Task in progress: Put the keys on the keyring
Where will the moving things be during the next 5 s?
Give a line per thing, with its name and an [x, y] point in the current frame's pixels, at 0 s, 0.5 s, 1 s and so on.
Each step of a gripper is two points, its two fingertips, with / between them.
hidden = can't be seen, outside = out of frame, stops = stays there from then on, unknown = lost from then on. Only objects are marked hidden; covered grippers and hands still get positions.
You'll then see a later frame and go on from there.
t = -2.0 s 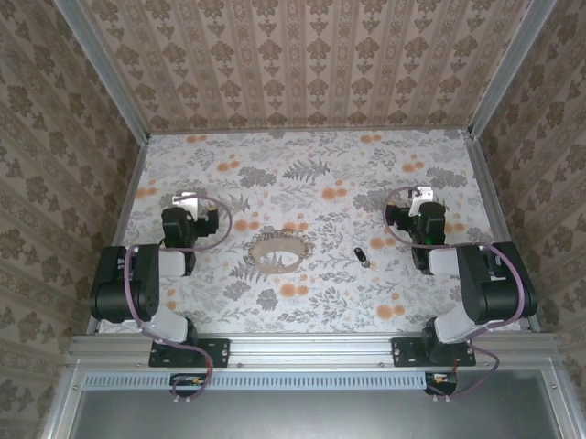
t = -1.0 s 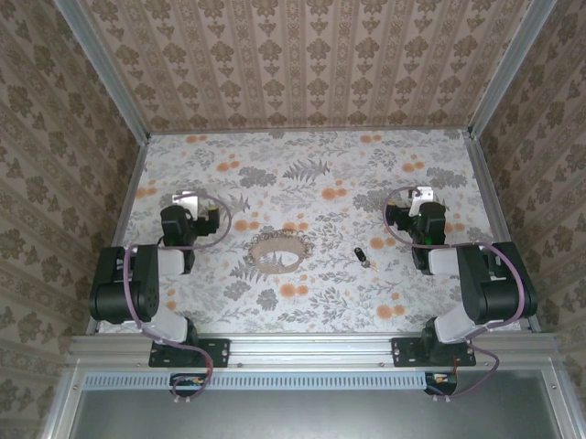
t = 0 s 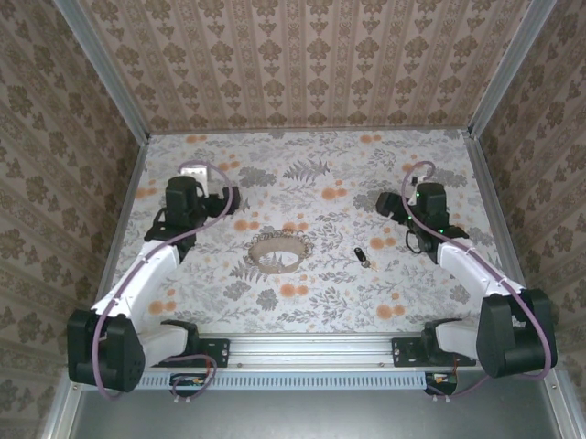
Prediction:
robot's left gripper: [200, 191]/[232, 189] [258, 227]/[282, 234] [269, 239]/[288, 246] [260, 237]/[281, 243] [240, 228]/[268, 232] [258, 233]/[285, 240] [245, 227]/[274, 225] [221, 223]/[250, 215] [222, 226]/[250, 218] stops
robot's right gripper: [383, 198]/[407, 206] [333, 238]/[350, 239] [316, 259]/[324, 259] [307, 255]/[312, 255] [303, 252]/[307, 252] [300, 245]/[310, 245] [303, 269]/[315, 263] [298, 269]/[307, 261] [297, 267]/[306, 259] [300, 265]/[307, 258] [298, 259]/[304, 255]

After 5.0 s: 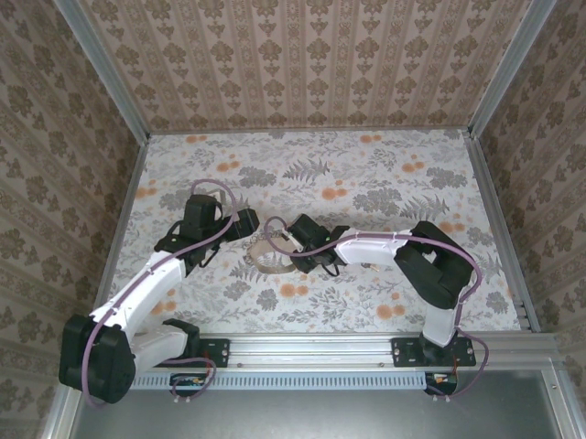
robot's right gripper: [298, 259]/[304, 255] [297, 260]/[304, 254] [299, 258]/[304, 254] [301, 255]/[302, 254] [300, 247]/[301, 247] [299, 237]/[300, 237] [303, 250]/[303, 250] [303, 257]/[304, 256] stops

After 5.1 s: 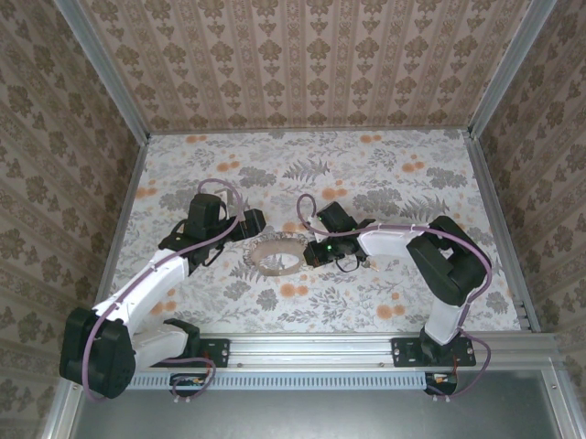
metal plate with keyrings: [277, 255] [280, 252] [290, 237] [300, 223] [310, 209] [300, 215] [305, 206] [303, 211] [303, 210] [306, 205] [301, 207]
robot's left gripper: [234, 226]/[260, 218] [238, 226]/[265, 219] [261, 213]/[281, 213] [281, 196]/[289, 199] [289, 181]/[294, 186] [297, 187]/[299, 190] [302, 187]/[303, 190] [299, 183]/[301, 187] [291, 177]/[294, 182] [298, 181]/[300, 186] [306, 182]/[308, 187]
robot's right gripper: [306, 259]/[307, 259] [309, 246]/[309, 246] [307, 217]/[307, 217] [313, 190]/[313, 189] [314, 182]/[315, 182] [309, 182]/[310, 181] [308, 180]/[309, 180] [309, 179]/[310, 179] stops

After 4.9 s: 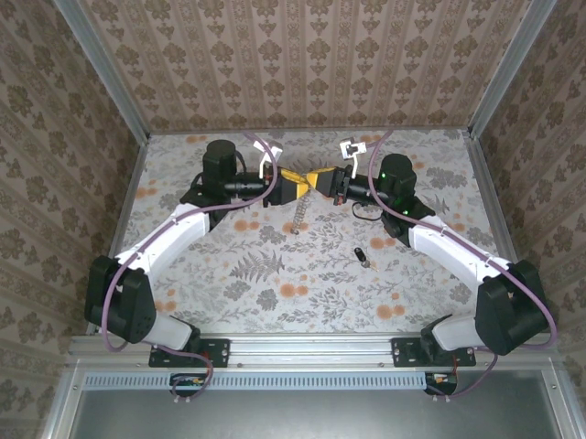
metal plate with keyrings: [301, 208] [300, 207] [300, 209] [304, 212] [302, 207] [300, 194] [306, 176] [310, 177] [306, 177] [301, 179] [301, 182]
robot's left gripper: [305, 182]/[307, 188] [304, 180]/[306, 184] [303, 178]/[304, 181] [304, 180]/[304, 180] [304, 179]/[304, 179] [295, 170]/[295, 170] [298, 142]/[298, 142] [306, 141]/[306, 141] [306, 140]/[306, 140] [301, 150]/[301, 150] [300, 152]/[300, 152]
robot's right gripper: [308, 175]/[309, 175] [308, 175]/[308, 175] [308, 175]/[308, 175] [308, 176]/[308, 176] [329, 167]/[339, 166] [342, 168]/[357, 171] [341, 158]/[349, 159] [338, 150]/[344, 150] [340, 155]/[347, 157] [355, 208]/[367, 213] [362, 242]/[374, 247]

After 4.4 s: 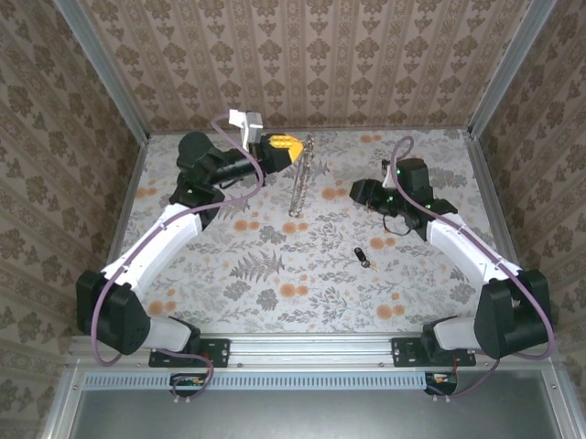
key with black tag: [364, 259] [364, 259] [364, 259] [364, 259] [364, 259] [363, 260] [364, 260] [362, 259] [356, 256] [349, 254] [347, 252]
robot's left gripper: [301, 145]/[301, 145] [300, 152]/[300, 152] [298, 155]/[298, 155] stops
robot's right gripper: [351, 190]/[362, 195] [362, 240]/[374, 246] [365, 252]/[377, 257] [362, 252]/[374, 256] [361, 255]/[371, 258] [363, 257]/[368, 258] [366, 256]/[366, 256] [351, 243]/[351, 243] [343, 244]/[343, 245] stops

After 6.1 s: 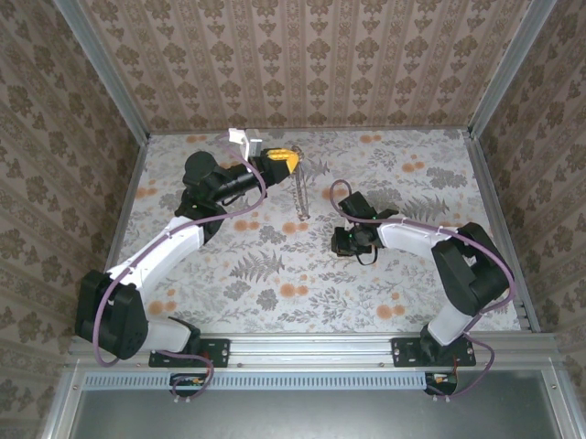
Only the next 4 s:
metal plate with keyrings: [300, 185] [301, 185] [303, 185] [304, 186] [310, 188] [317, 190] [323, 193] stops
key with black tag: [346, 252] [346, 252] [344, 247] [341, 223] [340, 204] [340, 184] [337, 175] [329, 175] [329, 177]
robot's left gripper: [297, 157]/[297, 157] [297, 157]/[297, 157] [298, 157]/[298, 157] [300, 157]/[300, 157] [310, 152]/[310, 152] [317, 160]/[317, 160] [321, 163]/[321, 163] stops
robot's right gripper: [335, 247]/[342, 248] [336, 249]/[341, 249] [338, 249]/[339, 249] [341, 204]/[341, 204] [341, 165]/[341, 165] [343, 163]/[344, 163] [338, 167]/[338, 167] [331, 167]/[331, 166] [330, 165]/[330, 164]

